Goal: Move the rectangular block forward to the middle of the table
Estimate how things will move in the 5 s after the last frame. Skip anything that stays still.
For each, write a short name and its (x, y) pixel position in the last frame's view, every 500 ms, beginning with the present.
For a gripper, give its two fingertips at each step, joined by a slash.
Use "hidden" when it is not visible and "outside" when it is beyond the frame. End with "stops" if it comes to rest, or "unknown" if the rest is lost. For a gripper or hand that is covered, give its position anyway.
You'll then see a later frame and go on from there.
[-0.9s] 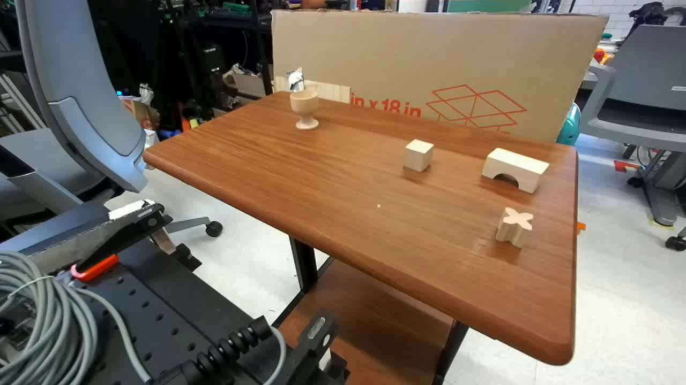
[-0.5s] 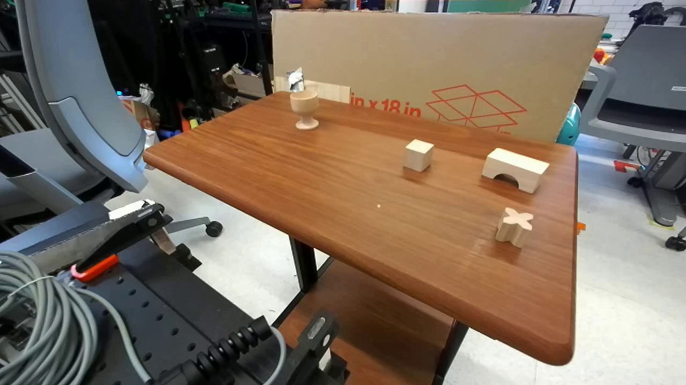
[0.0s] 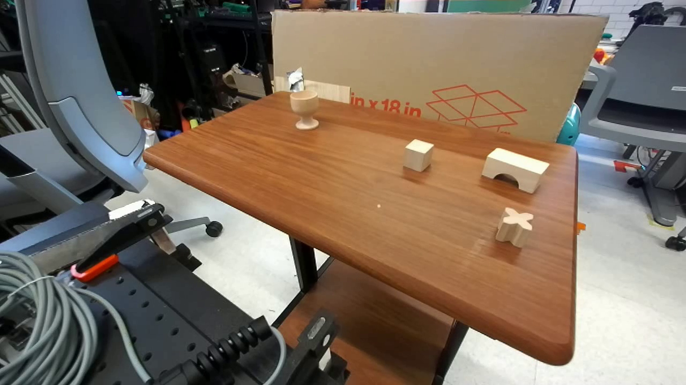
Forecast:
wooden arch block: (514, 170) (514, 170) (514, 170) (514, 170) (514, 170) (514, 170) (514, 170) (514, 170) (508, 161) (470, 111) (411, 118)
gripper: outside outside outside outside/(550, 58) (627, 158)/(514, 130) (593, 179)/(500, 151) (566, 179)/(485, 154) (552, 193)/(479, 168) (528, 188)/(477, 172) (495, 131)/(442, 122) (413, 122)/(361, 114)

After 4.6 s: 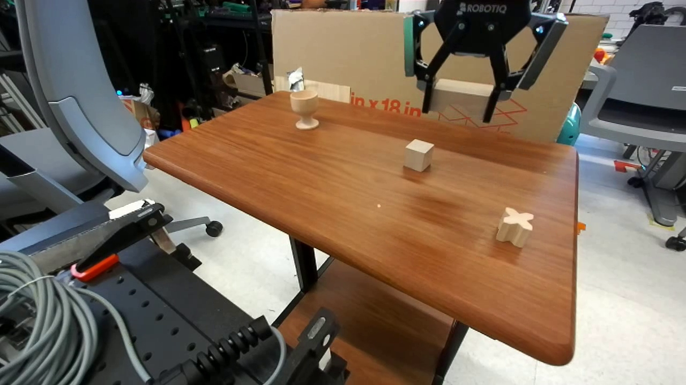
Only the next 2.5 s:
wooden arch block: (462, 99) (398, 122) (333, 145) (316, 176) (319, 183) (319, 183)
gripper: (483, 122)/(430, 114) (396, 127)/(343, 118) (338, 164)/(287, 151) (334, 200)/(292, 185) (339, 202)/(290, 184) (356, 125)/(298, 111)

